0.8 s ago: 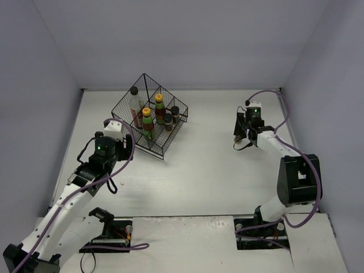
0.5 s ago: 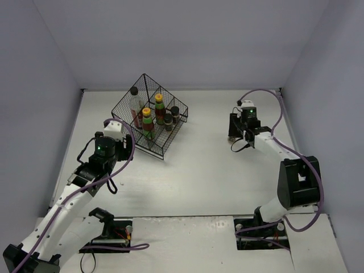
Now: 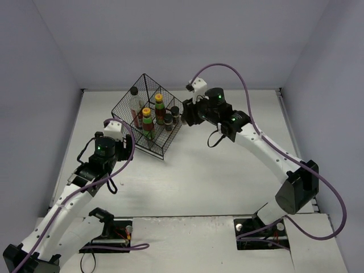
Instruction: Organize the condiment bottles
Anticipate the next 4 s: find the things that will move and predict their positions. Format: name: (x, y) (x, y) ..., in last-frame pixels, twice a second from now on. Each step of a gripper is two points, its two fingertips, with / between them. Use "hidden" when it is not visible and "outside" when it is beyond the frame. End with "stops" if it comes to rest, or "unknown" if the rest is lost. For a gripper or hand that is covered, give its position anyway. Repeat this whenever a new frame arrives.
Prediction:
small glass spice jar: (187, 118) (165, 130) (160, 135) stops
robot's left gripper: (114, 144)/(130, 146) (114, 144)/(130, 146) (114, 144)/(130, 146) (114, 144)/(130, 146) (112, 144)/(128, 145) (99, 144)/(117, 145) (77, 161)/(97, 160) (74, 168)/(93, 165) (75, 168)/(95, 165)
robot's right gripper: (183, 116)/(190, 111) (161, 130)/(166, 125) (158, 136)/(163, 130) (154, 138)/(165, 127) (176, 117)/(193, 107) (233, 109)/(257, 109) (250, 124)/(275, 127) (250, 128)/(274, 131) (250, 128)/(274, 131)

